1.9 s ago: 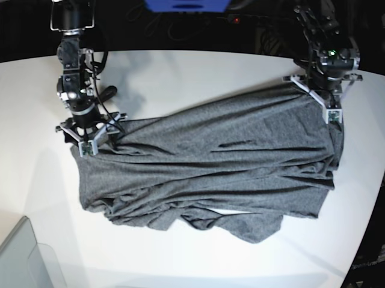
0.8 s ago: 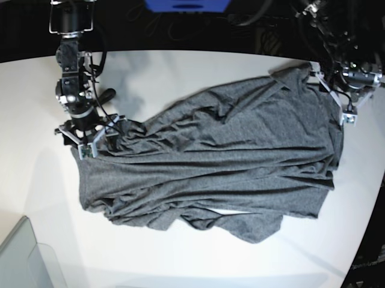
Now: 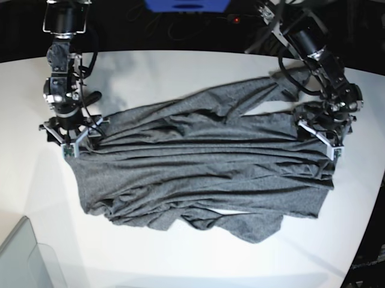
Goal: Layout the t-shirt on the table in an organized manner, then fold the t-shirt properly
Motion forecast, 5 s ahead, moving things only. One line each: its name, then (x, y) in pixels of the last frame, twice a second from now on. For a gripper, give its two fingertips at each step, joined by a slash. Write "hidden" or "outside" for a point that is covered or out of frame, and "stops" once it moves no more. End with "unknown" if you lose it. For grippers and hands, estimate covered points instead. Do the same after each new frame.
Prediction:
grey long-sleeved t-shirt: (211, 160) (213, 159) (214, 159) (214, 159) (209, 159) (204, 158) (198, 158) (193, 157) (191, 156) (187, 152) (185, 151)
robot's left gripper: (321, 130)/(298, 132) (343, 125)/(319, 126) (345, 165)/(318, 169) (312, 211)/(311, 211) (302, 200)/(301, 200) (310, 198)/(309, 198) (291, 218)/(289, 218) (292, 221)/(291, 221) (297, 134)/(296, 135) (302, 119)/(301, 120) (314, 144)/(313, 144)
robot's right gripper: (93, 145)/(70, 146) (79, 155)/(57, 154) (96, 181)/(77, 182) (97, 204)/(96, 204) (99, 198)/(98, 198) (63, 189)/(62, 189) (56, 195)/(55, 194) (83, 183)/(82, 183) (107, 146)/(106, 146) (90, 121)/(89, 121) (78, 116)/(77, 115)

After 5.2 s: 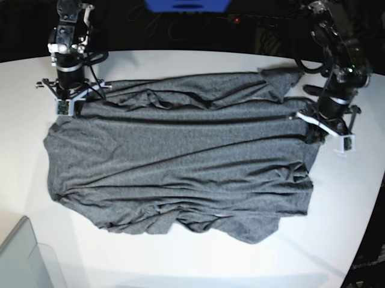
robot's left gripper: (310, 142)/(309, 142) (298, 89)/(278, 90) (274, 81)/(248, 82) (277, 81)/(251, 82) (285, 83)/(260, 85) (275, 82)/(266, 83) (293, 89)/(293, 89) (309, 105)/(309, 105) (324, 115)/(323, 115) (320, 96)/(320, 96) (330, 83)/(330, 83)
robot's right gripper: (78, 114)/(77, 114) (81, 115)/(80, 115) (84, 112)/(83, 112) (83, 114)/(82, 114) (83, 117)/(82, 117) (83, 117)/(82, 117) (83, 117)/(83, 117) (84, 119)/(83, 119) (84, 119)/(83, 119) (91, 121)/(90, 121) (75, 125)/(74, 125)

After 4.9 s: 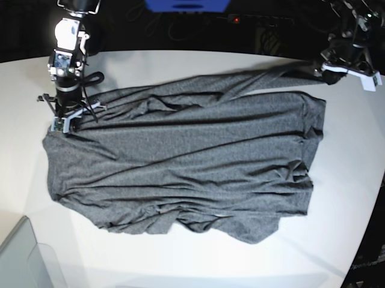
robot's left gripper: (327, 81)/(327, 82) (345, 104)/(345, 104) (344, 93)/(335, 102) (328, 73)/(317, 80) (315, 69)/(301, 75) (298, 71)/(283, 74) (299, 70)/(284, 73) (294, 71)/(288, 72) (309, 85)/(308, 86) (325, 112)/(324, 112) (340, 109)/(327, 120)

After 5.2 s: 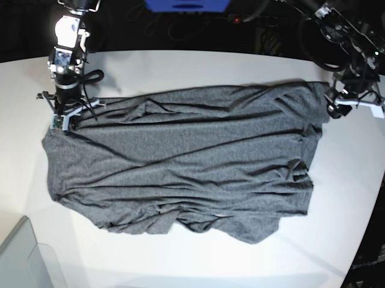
robot's left gripper: (347, 101)/(332, 115) (329, 92)/(317, 101) (333, 91)/(332, 91) (337, 80)/(336, 80) (339, 70)/(331, 77) (328, 120)/(318, 126) (313, 123)/(303, 128) (307, 125)/(297, 130) (325, 119)/(324, 120) (337, 115)/(330, 119) (350, 147)/(335, 157)
robot's right gripper: (75, 123)/(74, 123) (75, 123)/(74, 122) (75, 123)/(74, 123) (75, 125)/(74, 125) (75, 126)/(74, 126) (75, 126)/(74, 126) (75, 126)/(74, 126) (75, 126)/(74, 126) (75, 127)/(74, 127) (75, 127)/(74, 127) (66, 141)/(59, 139)

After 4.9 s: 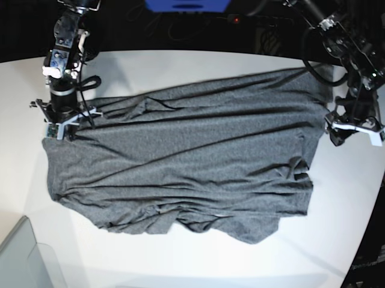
grey long-sleeved t-shirt: (191, 152) (191, 152) (191, 152) (191, 151) (190, 149) (190, 149) (190, 148) (190, 146) (189, 142) stops
robot's left gripper: (349, 133)/(334, 143) (307, 204)/(292, 211) (289, 194)/(274, 200) (295, 202)/(280, 208) (290, 206)/(275, 213) (297, 230)/(277, 237) (277, 227)/(254, 232) (279, 198)/(256, 202) (285, 173)/(261, 175) (287, 211)/(264, 216) (281, 217)/(258, 223)
robot's right gripper: (71, 137)/(64, 135) (84, 180)/(70, 177) (101, 185)/(88, 183) (92, 155)/(79, 153) (102, 189)/(87, 189) (109, 201)/(96, 202) (113, 176)/(100, 177) (116, 169)/(102, 170) (115, 165)/(101, 167) (112, 166)/(97, 168) (117, 162)/(101, 164)

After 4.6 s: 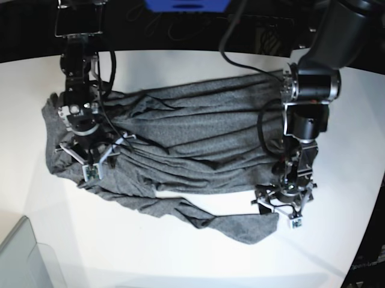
robot's left gripper: (288, 207)/(264, 212) (282, 219)/(259, 226) (285, 202)/(262, 209) (324, 194)/(300, 205) (329, 172)/(306, 182) (330, 175)/(306, 185) (327, 192)/(302, 202) (256, 225)/(230, 229) (235, 211)/(210, 213) (242, 208)/(218, 212) (224, 203)/(200, 203)
robot's right gripper: (112, 165)/(97, 167) (117, 165)/(101, 168) (150, 204)/(134, 208) (173, 212)/(159, 216) (175, 203)/(162, 207) (184, 184)/(171, 189) (192, 187)/(178, 196) (177, 167)/(163, 176) (161, 152)/(146, 161) (159, 147)/(145, 156) (160, 139)/(145, 148)

